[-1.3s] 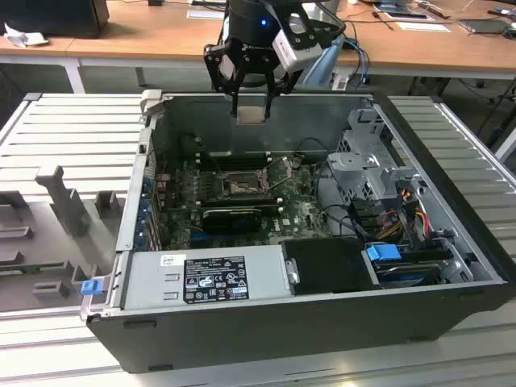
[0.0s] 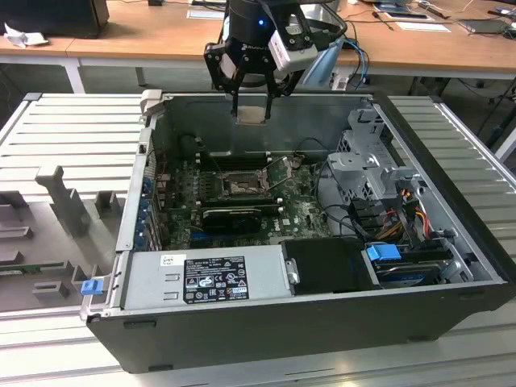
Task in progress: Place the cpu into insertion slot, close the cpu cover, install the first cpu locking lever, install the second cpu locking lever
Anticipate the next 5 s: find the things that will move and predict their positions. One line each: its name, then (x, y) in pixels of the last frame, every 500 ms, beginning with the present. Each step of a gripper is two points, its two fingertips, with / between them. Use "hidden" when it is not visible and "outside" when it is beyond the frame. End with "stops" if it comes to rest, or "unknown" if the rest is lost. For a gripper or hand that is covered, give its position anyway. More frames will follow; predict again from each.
gripper: (265, 117)/(238, 114) (265, 117)/(238, 114) (266, 117)/(238, 114) (266, 117)/(239, 114) (266, 118)/(239, 114) (267, 119)/(240, 114) (267, 120)/(241, 114) (268, 121)/(242, 114) (268, 126)/(242, 118) stops

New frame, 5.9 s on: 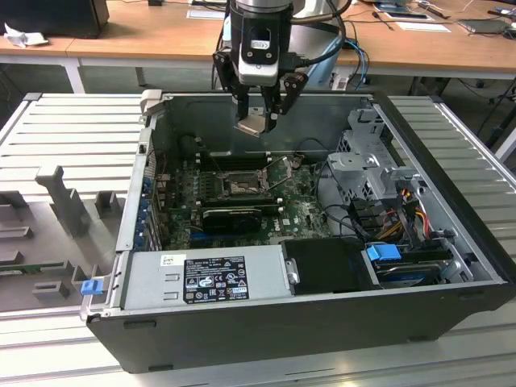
gripper: (268, 130)/(245, 120) (268, 131)/(246, 120) (268, 131)/(246, 120) (268, 132)/(247, 120) (268, 133)/(248, 121) (268, 134)/(248, 122) (268, 135)/(249, 122) (268, 136)/(250, 123) (267, 138)/(251, 124) (267, 142)/(252, 127) (266, 144)/(253, 128)

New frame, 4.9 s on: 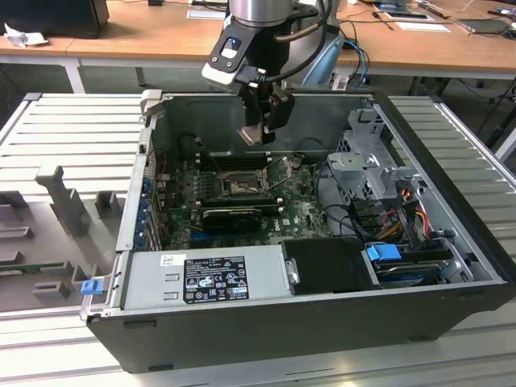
square metal CPU chip: (252, 134) (252, 136) (252, 138) (252, 139) (252, 140) (252, 142) (251, 146) (251, 149) (251, 153) (251, 156) (250, 159)
gripper: (266, 143)/(253, 128) (265, 146)/(253, 131) (265, 147)/(253, 132) (264, 148)/(254, 133) (264, 149)/(254, 133) (264, 151)/(255, 135) (262, 156)/(256, 140) (262, 159)/(256, 143) (262, 161)/(256, 145) (261, 165)/(255, 149) (260, 170)/(255, 153)

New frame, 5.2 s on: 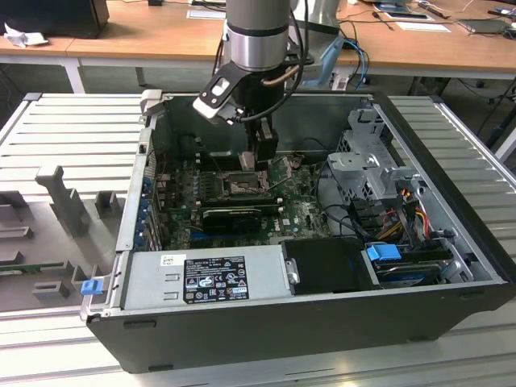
square metal CPU chip: (250, 160) (250, 161) (250, 164) (249, 168) (248, 172) (248, 175) (247, 176) (245, 177) (243, 178) stops
gripper: (260, 171)/(255, 154) (260, 172)/(255, 155) (259, 173)/(256, 156) (257, 179)/(255, 162) (257, 182)/(255, 165) (256, 185)/(254, 168) (255, 187)/(253, 170) (253, 186)/(251, 170) (250, 188)/(247, 172) stops

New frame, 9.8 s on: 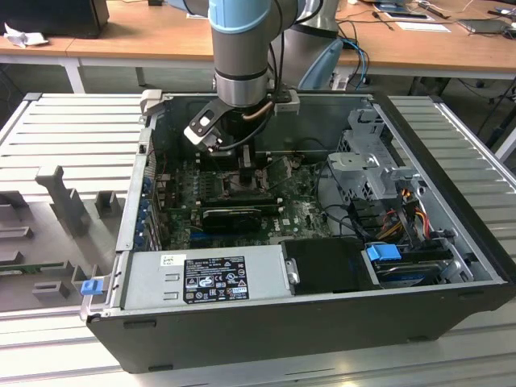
gripper: (246, 186)/(246, 179) (246, 182)/(246, 182) (246, 181)/(246, 181) (246, 180)/(246, 180) (251, 180)/(251, 180) (251, 177)/(251, 177) (254, 173)/(254, 173) (257, 173)/(257, 172) (258, 171)/(258, 171) (262, 169)/(262, 169) (263, 163)/(263, 163)

